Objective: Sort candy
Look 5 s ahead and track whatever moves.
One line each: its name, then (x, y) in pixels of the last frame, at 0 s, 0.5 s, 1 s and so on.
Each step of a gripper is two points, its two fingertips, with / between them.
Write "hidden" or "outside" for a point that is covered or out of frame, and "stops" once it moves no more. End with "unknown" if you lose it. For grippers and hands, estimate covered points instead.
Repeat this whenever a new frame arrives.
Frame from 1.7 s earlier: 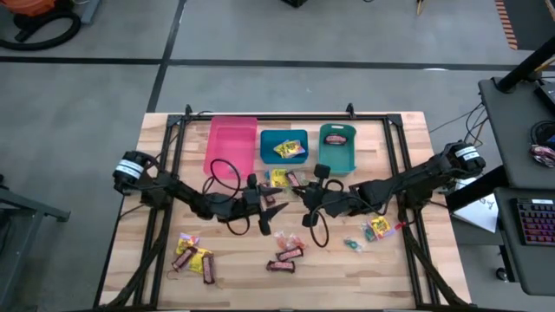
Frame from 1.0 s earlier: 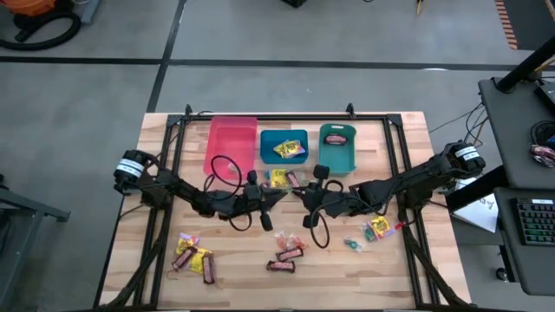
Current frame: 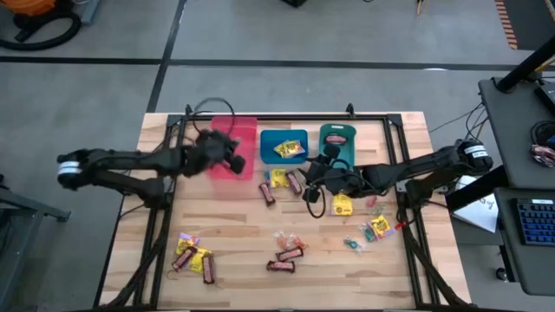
yellow candy packet: (343, 205) (343, 205) (343, 205) (343, 205) (343, 205) (343, 205) hidden hidden hidden hidden (310, 216)
robot's left gripper: (237, 141)/(237, 141) (227, 133)/(227, 133) (228, 133)/(231, 135) (231, 132)/(236, 137) (250, 162)/(251, 169) (258, 154)/(259, 162) (263, 150)/(265, 157) (263, 150)/(265, 158) (264, 152)/(266, 160) (270, 163)/(271, 170) (286, 186)/(283, 195)
robot's right gripper: (298, 167)/(302, 159) (304, 168)/(308, 160) (307, 174)/(311, 166) (310, 192)/(313, 184) (337, 205)/(342, 199) (349, 211)/(353, 204) (337, 213)/(337, 205) (339, 215)/(340, 207) (340, 213)/(340, 210) (329, 211)/(329, 211) (311, 224)/(311, 224)

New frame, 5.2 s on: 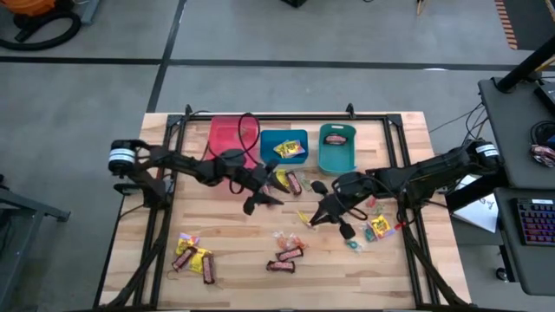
yellow candy packet: (304, 218) (303, 217) (300, 208) (296, 189) (290, 158) (272, 138) (277, 144) stops
robot's left gripper: (289, 193)/(284, 203) (295, 194)/(289, 205) (298, 199)/(293, 207) (297, 190)/(297, 190) (292, 159)/(292, 159) (274, 135)/(274, 135) (274, 144)/(274, 144) (277, 144)/(277, 146) (280, 137)/(281, 141) (271, 144)/(272, 147) (274, 139)/(275, 140)
robot's right gripper: (309, 225)/(309, 224) (306, 219)/(306, 219) (304, 210)/(303, 210) (302, 191)/(301, 190) (318, 166)/(322, 158) (316, 170)/(320, 162) (319, 172)/(322, 164) stops

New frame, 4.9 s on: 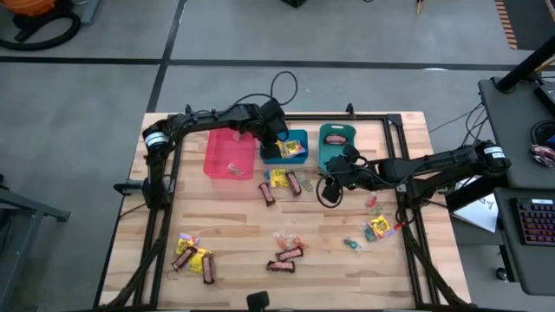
brown chocolate bar: (267, 194) (267, 194) (267, 194) (267, 194) (267, 194) (267, 194) hidden hidden hidden (290, 192) (290, 194)
robot's left gripper: (274, 138)/(275, 140) (275, 138)/(275, 138) (275, 140)/(275, 140) (270, 172)/(270, 172) (265, 195)/(264, 198) (268, 192)/(265, 198) (269, 191)/(265, 199) (268, 194)/(266, 197) (281, 191)/(280, 193) (288, 191)/(288, 193) (291, 191)/(291, 193)
robot's right gripper: (320, 174)/(324, 165) (320, 174)/(324, 165) (320, 174)/(324, 165) (320, 174)/(324, 165) (320, 178)/(324, 169) (320, 180)/(324, 171) (320, 180)/(324, 171) (320, 180)/(323, 171) (307, 199)/(308, 189) (297, 202)/(297, 191) (295, 199)/(295, 192)

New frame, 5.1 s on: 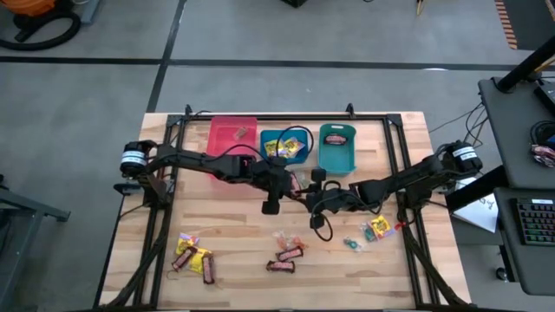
brown chocolate bar: (290, 194) (290, 195) (305, 201) (314, 205) (314, 205) (312, 206) (310, 203) (318, 171) (330, 148) hidden hidden
robot's left gripper: (291, 192)/(291, 194) (291, 190)/(291, 195) (288, 184)/(286, 195) (283, 186)/(282, 195) (279, 191)/(277, 200) (276, 189)/(274, 199) (263, 182)/(263, 193) (261, 178)/(262, 188) stops
robot's right gripper: (295, 197)/(295, 193) (295, 196)/(295, 196) (301, 193)/(301, 193) (314, 206)/(314, 204) (317, 212)/(318, 199) (315, 212)/(316, 206) (314, 210)/(314, 207) (325, 165)/(326, 163) (340, 150)/(340, 148) (337, 150)/(339, 145) (334, 151)/(337, 143)

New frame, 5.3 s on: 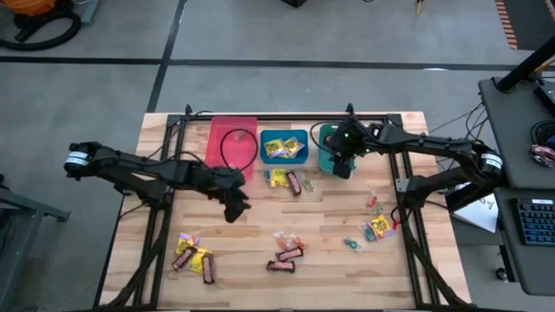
brown chocolate bar: (184, 258) (184, 258) (184, 258) hidden hidden hidden hidden (262, 200) (272, 194) (285, 185) (293, 180)
robot's left gripper: (248, 200)/(250, 207) (213, 236)/(218, 242) (191, 245)/(197, 251) (181, 248)/(188, 255) (183, 251)/(190, 258) (187, 256)/(189, 259) (212, 250)/(213, 253) (255, 206)/(256, 209) (278, 175)/(280, 179) (287, 175)/(289, 178) (292, 175)/(294, 178)
robot's right gripper: (329, 160)/(330, 152) (326, 175)/(327, 168) (329, 196)/(330, 190) (329, 209)/(330, 203) (329, 210)/(330, 203) (329, 208)/(330, 202) (324, 209)/(325, 202) (304, 209)/(304, 201) (292, 192)/(294, 183) (288, 185)/(292, 173) (289, 182)/(289, 178)

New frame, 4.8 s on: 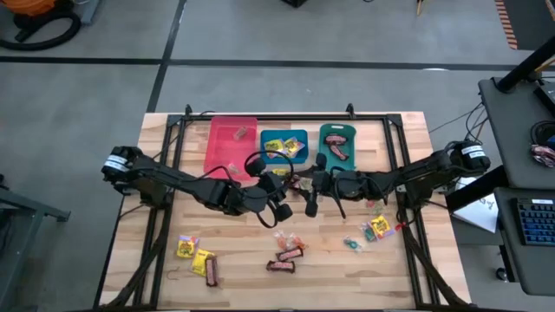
brown chocolate bar: (293, 180) (293, 179) (294, 178) hidden hidden hidden hidden (334, 169) stops
robot's left gripper: (292, 176)/(294, 179) (290, 174)/(294, 180) (277, 171)/(283, 184) (262, 178)/(266, 191) (258, 194)/(258, 206) (260, 195)/(261, 207) (269, 196)/(269, 208) (278, 190)/(279, 202) (280, 185)/(282, 195) (278, 179)/(280, 189) (278, 179)/(280, 189)
robot's right gripper: (288, 185)/(290, 175) (289, 182)/(290, 179) (304, 171)/(305, 168) (337, 156)/(338, 154) (341, 160)/(342, 158) (340, 162)/(343, 156) (338, 160)/(341, 153) (333, 161)/(336, 155) stops

